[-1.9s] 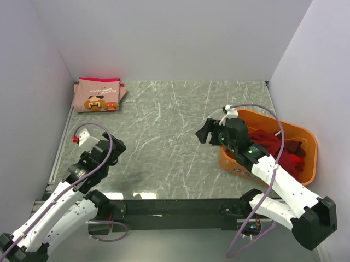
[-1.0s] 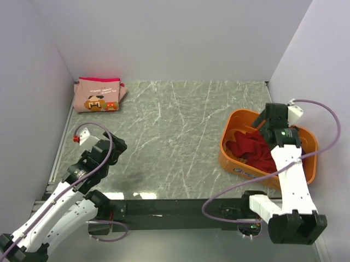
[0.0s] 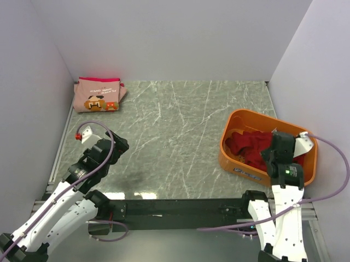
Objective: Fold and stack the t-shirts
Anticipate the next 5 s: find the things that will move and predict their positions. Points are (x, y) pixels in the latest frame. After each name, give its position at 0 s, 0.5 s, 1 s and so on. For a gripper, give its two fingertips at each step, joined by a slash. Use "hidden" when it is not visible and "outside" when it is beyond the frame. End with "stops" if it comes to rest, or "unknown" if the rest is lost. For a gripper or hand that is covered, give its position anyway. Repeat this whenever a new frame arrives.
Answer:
dark red t-shirt: (260, 150) (263, 131) (260, 127) (254, 138) (254, 139) (254, 139) (254, 139) (254, 139) (265, 121) (231, 102) (166, 97)
bright red t-shirt: (289, 158) (270, 145) (258, 143) hidden hidden hidden hidden hidden (254, 149) (255, 147) (255, 146)
robot's left gripper: (110, 152)/(125, 141) (110, 153)/(125, 141) (110, 154)/(124, 142) (110, 155)/(125, 143) (109, 155)/(124, 143) (108, 156)/(123, 144) (108, 158)/(122, 145) (106, 159)/(121, 146) stops
robot's right gripper: (268, 152)/(268, 152) (279, 111)/(279, 111) (271, 99)/(271, 99) (259, 122)/(273, 133) (237, 117)/(250, 123) (244, 116)/(244, 116) (252, 111)/(264, 117) (259, 118)/(259, 118) (297, 73)/(297, 73) (254, 1)/(254, 1) (134, 38)/(134, 38)

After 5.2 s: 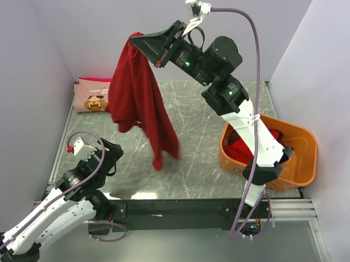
dark red t-shirt: (140, 98) (149, 128) (155, 145) (156, 146) (158, 146) (161, 145) (161, 145) (155, 134) (144, 119) (145, 128) (161, 140)
robot's left gripper: (105, 160)/(118, 146) (104, 160)/(116, 146) (109, 164)/(122, 150) (109, 170)/(121, 155) (115, 164)/(118, 160) (118, 161)/(118, 161) (115, 165)/(115, 165) (104, 143)/(104, 143) (56, 116)/(56, 116) (7, 118)/(7, 118) (81, 74)/(81, 74)
robot's right gripper: (131, 37)/(131, 37) (156, 82)/(156, 82) (198, 115)/(198, 115) (188, 117)/(203, 117) (157, 149)/(168, 143) (156, 144)/(162, 141) (160, 142)/(160, 142) (177, 114)/(177, 114) (221, 70)/(221, 70) (275, 58)/(275, 58) (224, 50)/(224, 50)

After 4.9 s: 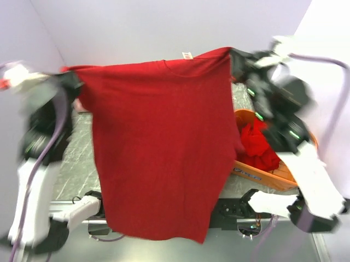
dark red t-shirt: (159, 141) (160, 152) (159, 166) (159, 166) (156, 165) (159, 163) (160, 164) (158, 162) (156, 157) (156, 140) (159, 137)
robot's left gripper: (73, 72)/(73, 72) (96, 103)/(110, 93) (110, 133)/(124, 121) (116, 135)/(130, 125) (119, 146)/(132, 136) (141, 175)/(158, 167) (128, 146)/(143, 135) (129, 140)/(144, 133) (123, 140)/(138, 133) (123, 136)/(138, 128) (123, 128)/(137, 120)
robot's right gripper: (229, 48)/(229, 48) (184, 95)/(197, 94) (180, 107)/(193, 106) (178, 146)/(192, 145) (174, 127)/(188, 127) (154, 111)/(165, 111) (173, 126)/(186, 122) (174, 174)/(188, 170) (175, 159)/(189, 156) (176, 114)/(189, 113) (177, 98)/(191, 96)

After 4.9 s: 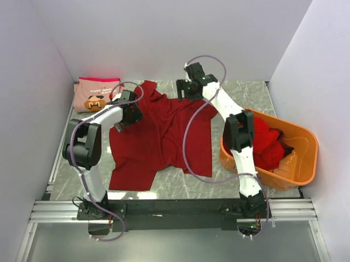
dark red t-shirt: (159, 137) (159, 136) (159, 136) (155, 130) (155, 129) (155, 129) (156, 129) (152, 131) stops
robot's left gripper: (124, 129)/(138, 121) (123, 147)/(139, 138) (123, 154)/(138, 145) (120, 143)/(134, 133) (107, 147)/(121, 134) (103, 180)/(114, 166) (109, 163)/(109, 163) (93, 164)/(93, 164) (87, 168)/(87, 168) stops
robot's right gripper: (178, 102)/(192, 100) (176, 137)/(191, 133) (176, 152)/(190, 149) (167, 131)/(181, 128) (178, 122)/(194, 120) (184, 129)/(200, 129) (184, 129)/(200, 129) (180, 139)/(196, 136) (182, 154)/(197, 152) (193, 155)/(207, 155) (195, 156)/(203, 156)

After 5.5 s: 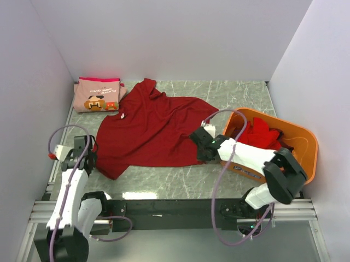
dark red t-shirt: (151, 133) (137, 124) (119, 128) (123, 151) (136, 147) (146, 145) (148, 148) (149, 150) (148, 151) stops
robot's left gripper: (91, 160)/(91, 160) (66, 117)/(66, 117) outside (20, 57)/(20, 57) (91, 83)/(91, 83) (102, 89)/(102, 89) (99, 105)/(99, 105) (101, 137)/(101, 137) (102, 164)/(109, 148) (102, 141)/(112, 125) (100, 136)/(109, 121)
robot's right gripper: (202, 157)/(202, 157) (206, 106)/(206, 106) (240, 90)/(240, 90) (231, 79)/(231, 79) (199, 96)/(199, 96) (196, 95)/(196, 95) (198, 98)/(198, 98) (201, 103)/(201, 103) (201, 119)/(210, 118) (191, 108)/(201, 107) (188, 116)/(198, 115)

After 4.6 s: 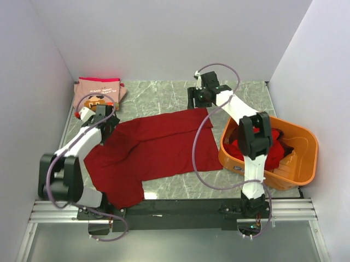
robot's left gripper: (103, 138)/(113, 124) (99, 138)/(108, 124) (92, 143)/(101, 129) (81, 144)/(88, 129) (78, 134)/(85, 118) (100, 131)/(109, 117) (101, 133)/(110, 119) (101, 125)/(110, 112) (100, 122)/(111, 109) (122, 174)/(136, 161) (126, 200)/(139, 189)
robot's right gripper: (188, 108)/(199, 107) (188, 116)/(199, 116) (191, 115)/(201, 115) (191, 115)/(201, 115) (191, 107)/(201, 107) (186, 112)/(196, 111) (191, 112)/(201, 113) (193, 108)/(203, 110) (195, 102)/(206, 104) (189, 120)/(201, 119) (190, 128)/(202, 127)

